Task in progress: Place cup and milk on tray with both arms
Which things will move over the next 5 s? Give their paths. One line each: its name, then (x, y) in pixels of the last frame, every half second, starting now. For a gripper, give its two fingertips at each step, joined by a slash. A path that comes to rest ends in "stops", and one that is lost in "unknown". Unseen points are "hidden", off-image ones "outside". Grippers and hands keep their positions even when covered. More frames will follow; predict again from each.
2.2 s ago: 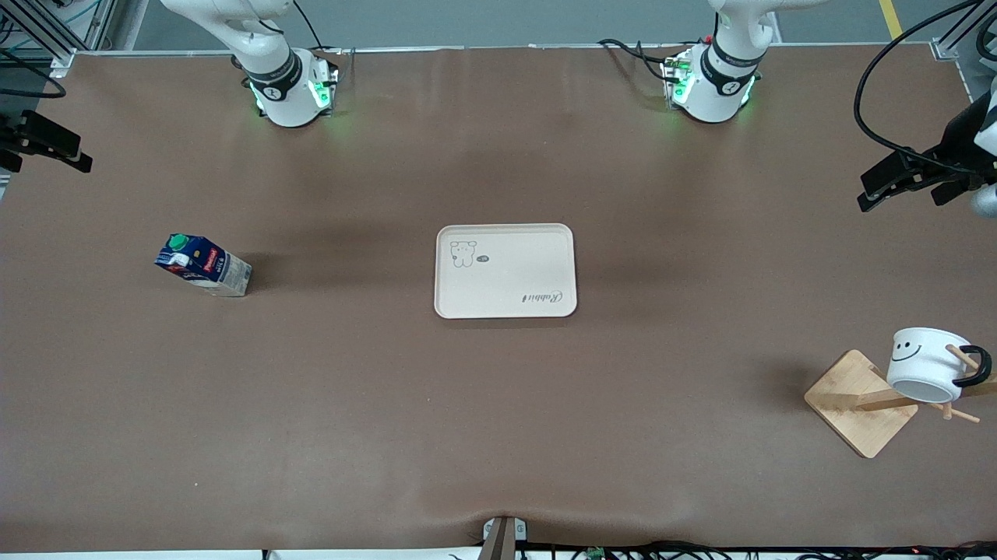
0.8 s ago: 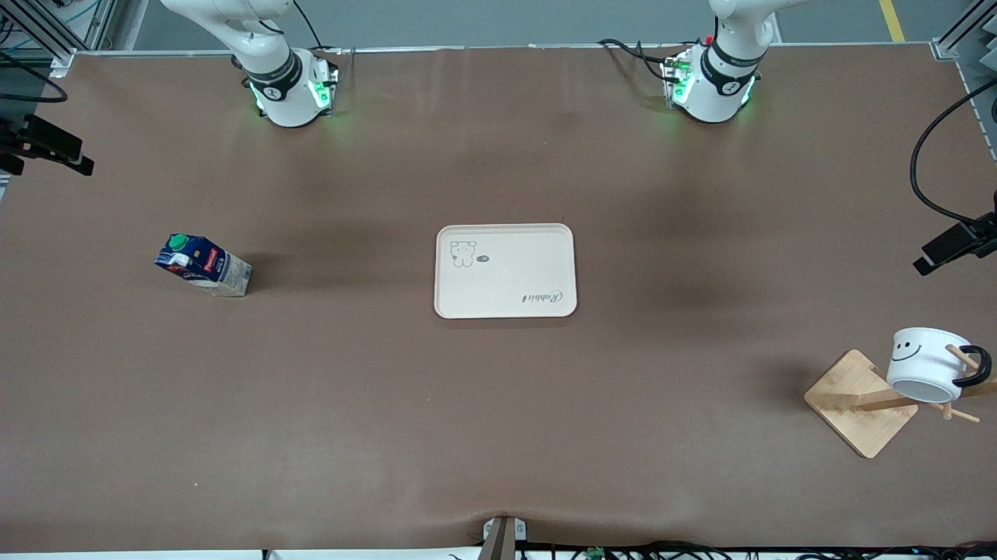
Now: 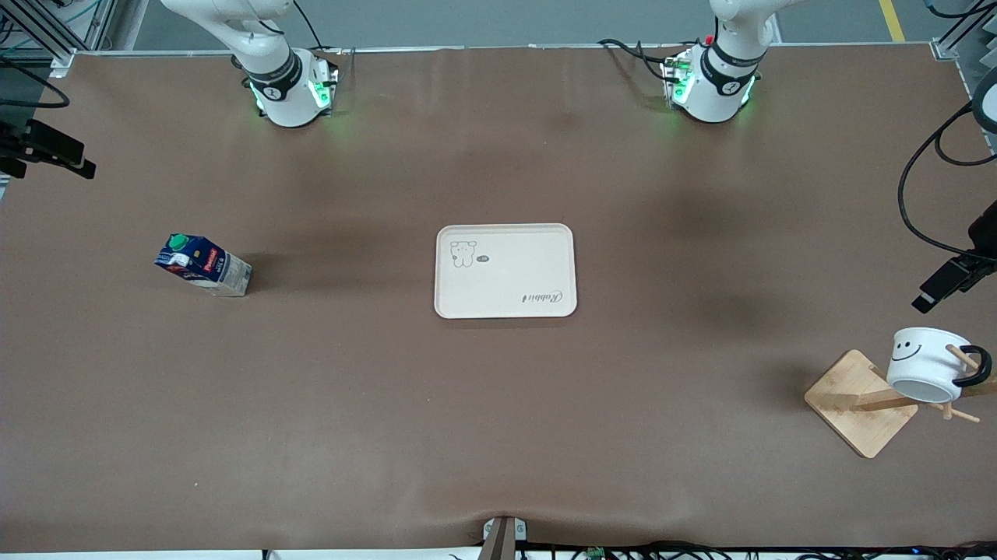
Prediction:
white smiley mug: (932, 364) (932, 364) (933, 365) (936, 369) (934, 367) (924, 357) (888, 335) (830, 310) (725, 288) (620, 266) (564, 254)
robot's left gripper: (922, 308)/(957, 289) (918, 327)/(952, 309) (905, 347)/(935, 331) (905, 353)/(923, 345) (899, 356)/(904, 354) (892, 354)/(896, 353) (872, 314)/(876, 313) (804, 298)/(808, 297) (686, 279)/(689, 277) (574, 260)/(577, 258) (534, 263)/(536, 260)
robot's right gripper: (27, 172)/(91, 173) (29, 175)/(93, 175) (29, 175)/(92, 175) (30, 175)/(93, 175) (29, 175)/(92, 175) (29, 176)/(92, 177) (30, 177)/(93, 178) (34, 181)/(96, 182) (38, 192)/(98, 194) (62, 215)/(119, 216) (99, 237)/(151, 238)

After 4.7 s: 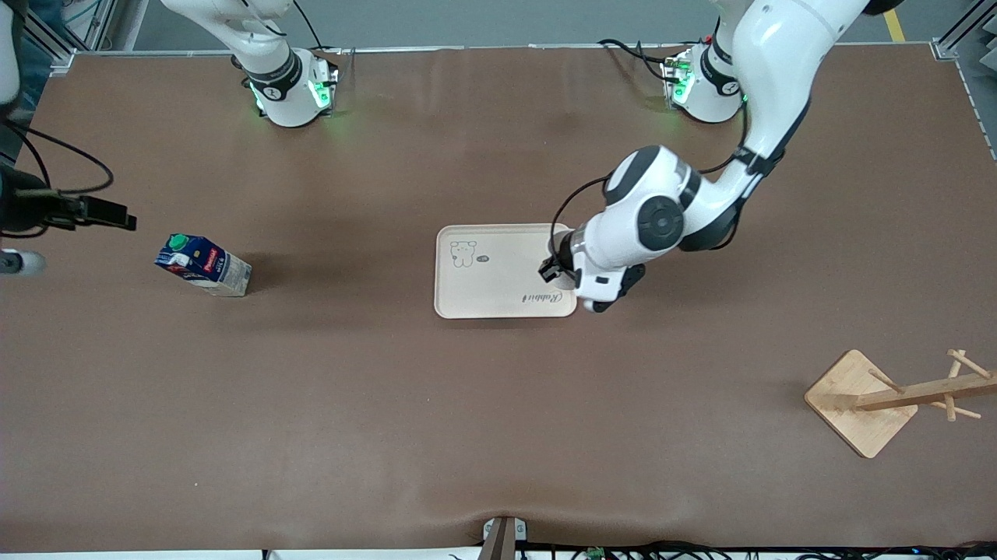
white smiley mug: (575, 257) (556, 252) (550, 247) stops
blue milk carton: (204, 266) (204, 266) (204, 266) (204, 266) (204, 266) (204, 266) (207, 263) (218, 255) (227, 252) (265, 253) (357, 252)
robot's left gripper: (548, 262)/(552, 260) (534, 263)/(537, 260) (530, 257)/(533, 254) (522, 264)/(540, 248) (527, 289)/(559, 258) (598, 307)/(632, 273) (722, 307)/(761, 273) (805, 283)/(856, 261) (838, 268)/(899, 249) (850, 225)/(923, 210) (864, 199)/(939, 189)
robot's right gripper: (76, 224)/(131, 224) (105, 236)/(155, 238) (118, 239)/(166, 249) (139, 252)/(182, 262) (146, 249)/(192, 257) (148, 248)/(195, 254) (162, 253)/(205, 259) (186, 237)/(215, 240) (183, 240)/(212, 241) (221, 238)/(254, 241) (322, 225)/(356, 225)

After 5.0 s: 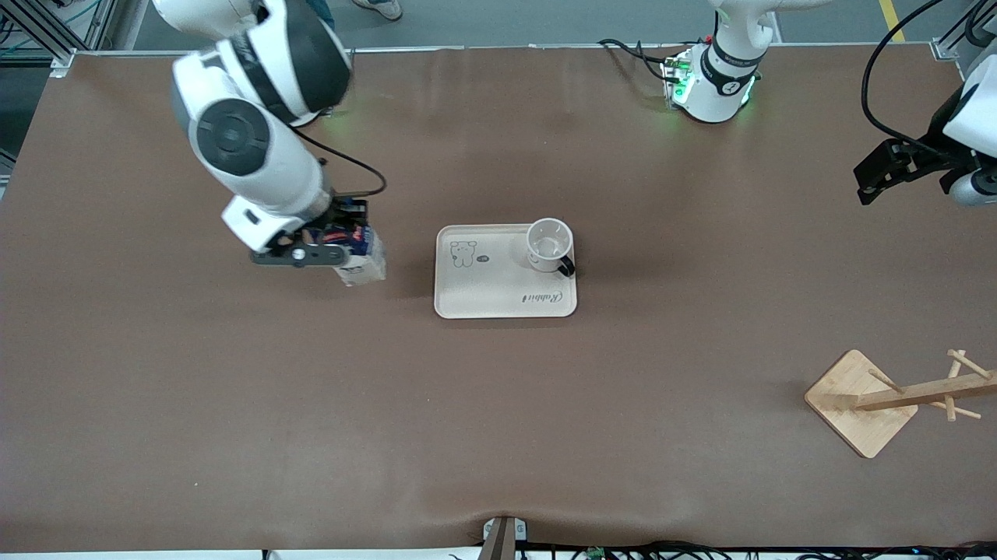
blue milk carton: (357, 252) (458, 236) (480, 249) stops
robot's left gripper: (864, 199)/(939, 189) (863, 191)/(933, 184) (856, 198)/(925, 192) (858, 202)/(927, 196) (861, 202)/(930, 196) (864, 202)/(933, 196) (869, 203)/(938, 196) (872, 202)/(941, 194) (870, 201)/(939, 194) (864, 197)/(933, 191) (847, 193)/(916, 189)
robot's right gripper: (322, 225)/(356, 225) (428, 226)/(458, 227) (451, 238)/(481, 239) (458, 250)/(487, 251) (459, 249)/(488, 251) (456, 246)/(490, 249) (456, 246)/(500, 251) (469, 239)/(514, 248) (442, 230)/(490, 241) (401, 224)/(451, 239) (350, 237)/(400, 258)

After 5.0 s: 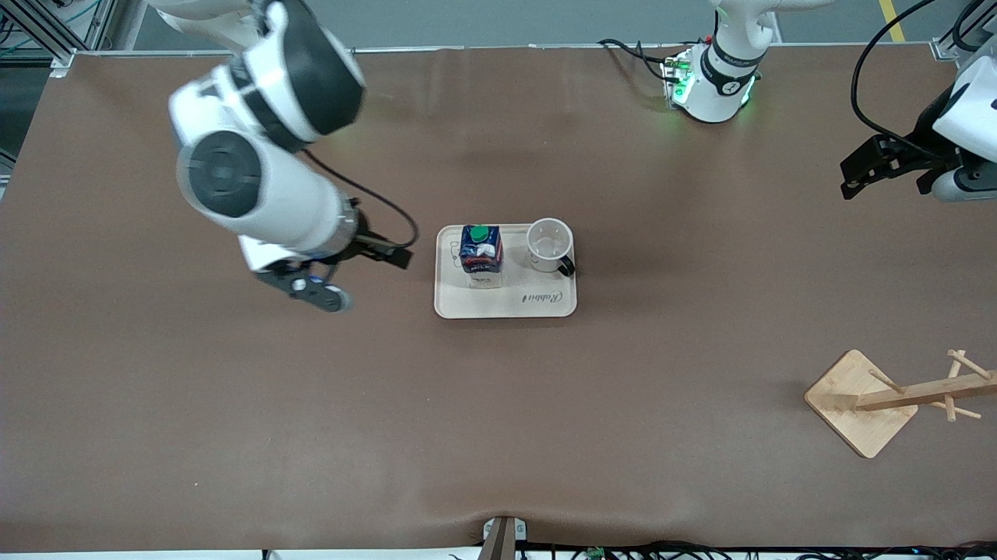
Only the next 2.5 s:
robot's right gripper: (350, 237)/(400, 258) (241, 207)/(297, 223) (81, 187)/(138, 204) (18, 181)/(79, 185) (42, 178)/(104, 180) (41, 177)/(103, 180)

